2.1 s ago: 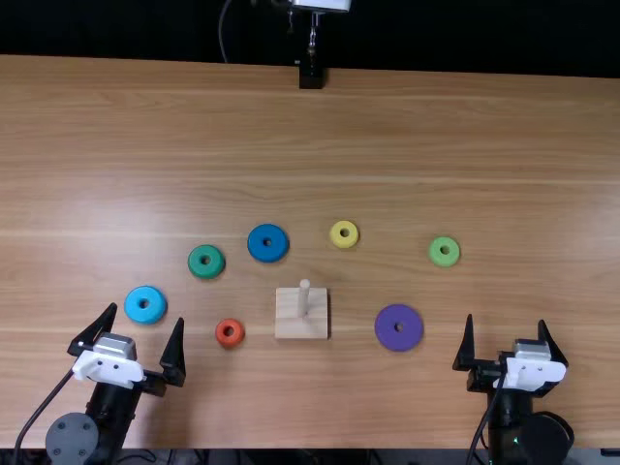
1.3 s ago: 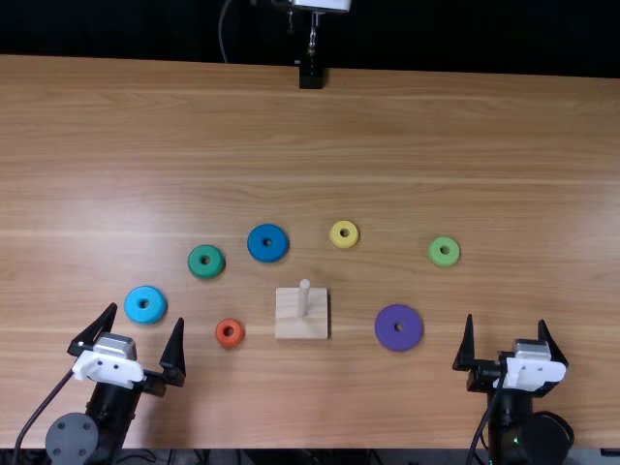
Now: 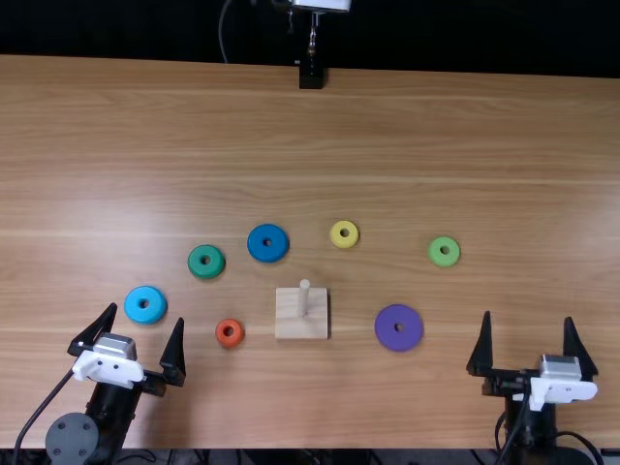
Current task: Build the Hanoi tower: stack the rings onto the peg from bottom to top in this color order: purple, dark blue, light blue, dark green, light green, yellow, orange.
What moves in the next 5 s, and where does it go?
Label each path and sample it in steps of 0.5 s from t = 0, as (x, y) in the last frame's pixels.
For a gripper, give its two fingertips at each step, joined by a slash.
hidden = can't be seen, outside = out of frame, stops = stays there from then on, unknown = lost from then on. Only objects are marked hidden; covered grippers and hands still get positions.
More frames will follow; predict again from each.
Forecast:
robot's right gripper: (488, 310)/(565, 314) (448, 283)/(514, 279) (423, 261)/(483, 259) (383, 268)/(439, 253) (369, 288)/(422, 272) (365, 306)/(416, 289) (371, 329)/(420, 310) (365, 335)/(414, 313) (366, 334)/(413, 314) (367, 324)/(407, 304) (362, 281)/(404, 259)

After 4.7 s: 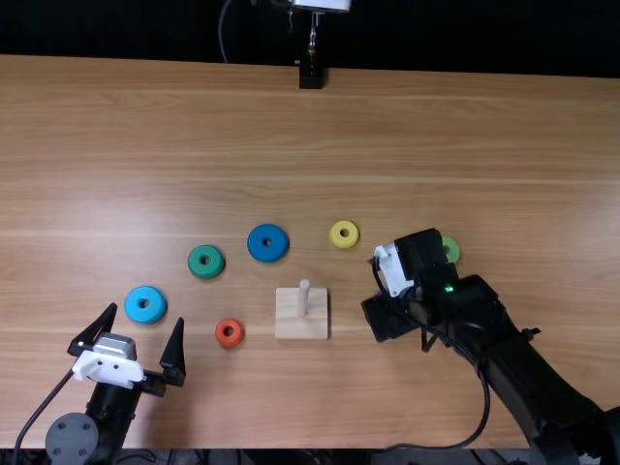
purple ring: hidden hidden (361, 250) (335, 260) (317, 268) (307, 274) (305, 277) (303, 286) (302, 297) (301, 309) (301, 311)
robot's right gripper: (366, 314)/(406, 294) (358, 274)/(402, 250) (336, 264)/(381, 231) (306, 277)/(349, 239) (289, 285)/(331, 247) (280, 291)/(321, 253) (278, 293)/(318, 255) (273, 297)/(313, 259) (275, 303)/(317, 262) (270, 301)/(315, 256) (285, 202)/(344, 165)

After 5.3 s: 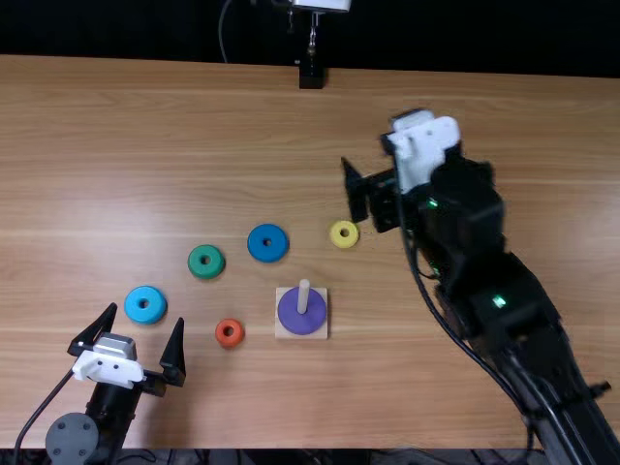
robot's left gripper: (118, 304)/(181, 319) (119, 304)/(182, 319) (118, 304)/(181, 319) (118, 304)/(182, 319) (118, 304)/(181, 319) (118, 304)/(181, 319) (118, 304)/(181, 319) (120, 304)/(183, 319) (96, 279)/(167, 293) (93, 231)/(167, 244) (128, 211)/(194, 220)
robot's right gripper: (347, 157)/(418, 129) (470, 249)/(544, 244) (456, 319)/(522, 318) stops

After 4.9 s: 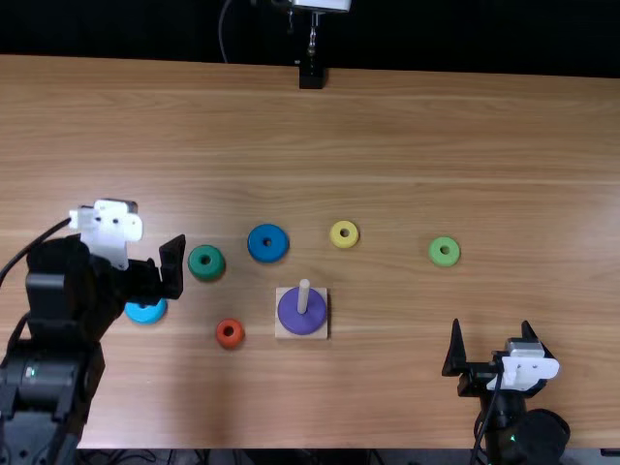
robot's left gripper: (118, 227)/(183, 235) (181, 211)/(241, 228) (207, 212)/(261, 240) (228, 211)/(277, 241) (235, 217)/(282, 247) (244, 219)/(290, 249) (248, 222)/(292, 252) (248, 228)/(291, 258) (256, 231)/(288, 253) (259, 220)/(292, 242) (249, 211)/(286, 235)

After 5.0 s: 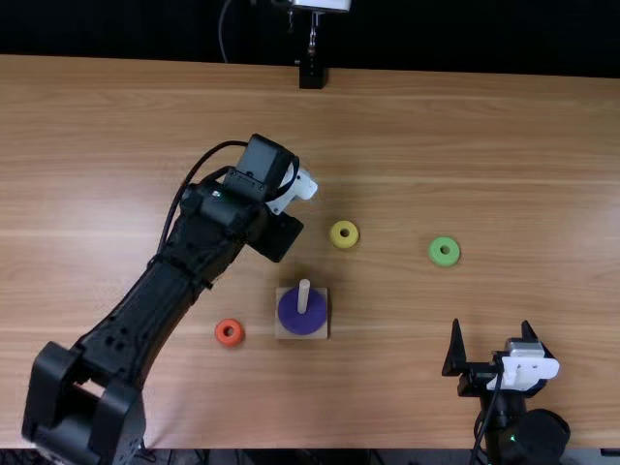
robot's left gripper: (249, 211)/(286, 235) (254, 226)/(296, 248) (275, 241)/(319, 262) (268, 252)/(315, 271) (278, 259)/(324, 278) (282, 263)/(328, 281) (276, 271)/(322, 290) (280, 271)/(326, 290) (284, 273)/(330, 292) (285, 273)/(330, 293) (279, 270)/(335, 294)

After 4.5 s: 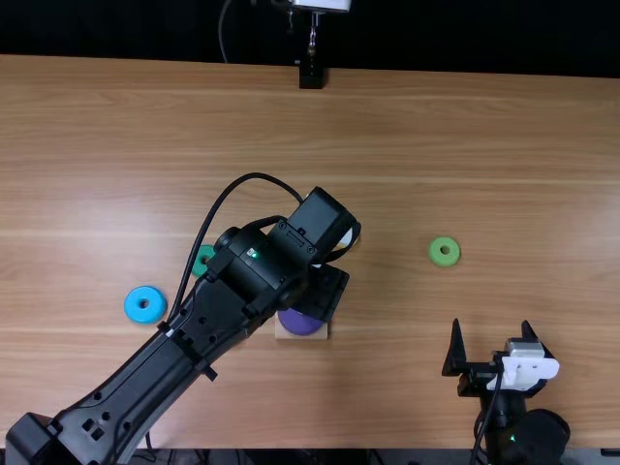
robot's left gripper: (285, 273)/(331, 293) (278, 269)/(334, 292) (234, 185)/(301, 197) (117, 214)/(186, 216) (96, 272)/(162, 274) (108, 283)/(169, 287) (114, 294)/(173, 296) (114, 300)/(172, 302) (112, 303)/(170, 303) (112, 303)/(170, 304) (118, 302)/(164, 303)

